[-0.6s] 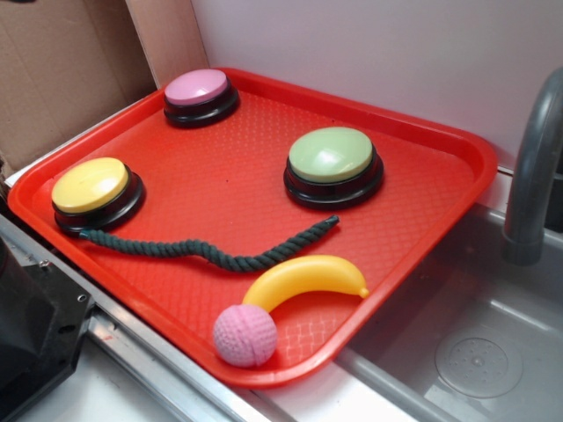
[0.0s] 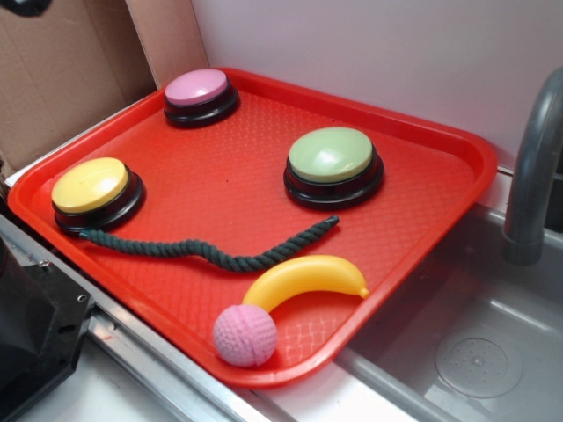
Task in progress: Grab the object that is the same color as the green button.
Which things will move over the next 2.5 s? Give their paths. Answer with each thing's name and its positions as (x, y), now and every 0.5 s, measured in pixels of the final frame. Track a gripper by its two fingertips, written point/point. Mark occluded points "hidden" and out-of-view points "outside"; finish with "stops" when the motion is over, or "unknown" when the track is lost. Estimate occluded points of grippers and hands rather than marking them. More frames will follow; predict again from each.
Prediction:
dark green rope: (211, 252) (211, 252) (211, 252) (215, 252) (223, 246) (230, 238)
robot's right gripper: outside/(43, 9) (158, 59)/(147, 111) (218, 166)/(190, 217) (236, 212)/(206, 261) (251, 218)/(225, 261) (246, 223)/(232, 248)

